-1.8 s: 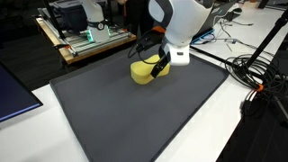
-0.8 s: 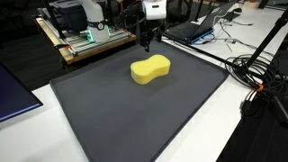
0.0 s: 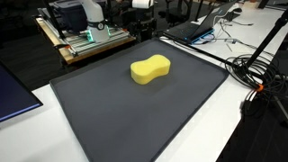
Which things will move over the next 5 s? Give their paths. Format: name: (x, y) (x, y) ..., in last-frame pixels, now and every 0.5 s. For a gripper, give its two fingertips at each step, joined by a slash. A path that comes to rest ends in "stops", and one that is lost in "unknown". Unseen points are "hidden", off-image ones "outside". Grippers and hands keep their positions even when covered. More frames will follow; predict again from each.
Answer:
gripper: (137, 43)/(150, 40) (135, 44)/(148, 42) (143, 37)/(155, 35) (152, 20)/(161, 21) (162, 9)/(168, 13) (166, 13)/(172, 15) (175, 24)/(178, 25) (177, 39)/(181, 38) (174, 51)/(180, 48) (167, 58)/(177, 52) (158, 65)/(170, 59)

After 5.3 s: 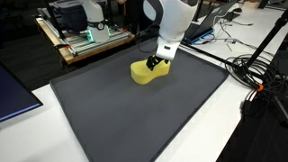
gripper: (151, 69)/(164, 63) (149, 70)/(163, 64) (143, 76)/(158, 70) (132, 83)/(149, 77) (125, 87)/(141, 81) (120, 89)/(135, 82) (118, 84)/(131, 75) (118, 73)/(131, 64) (121, 64)/(135, 55) (125, 55)/(141, 48) (127, 46)/(143, 41)

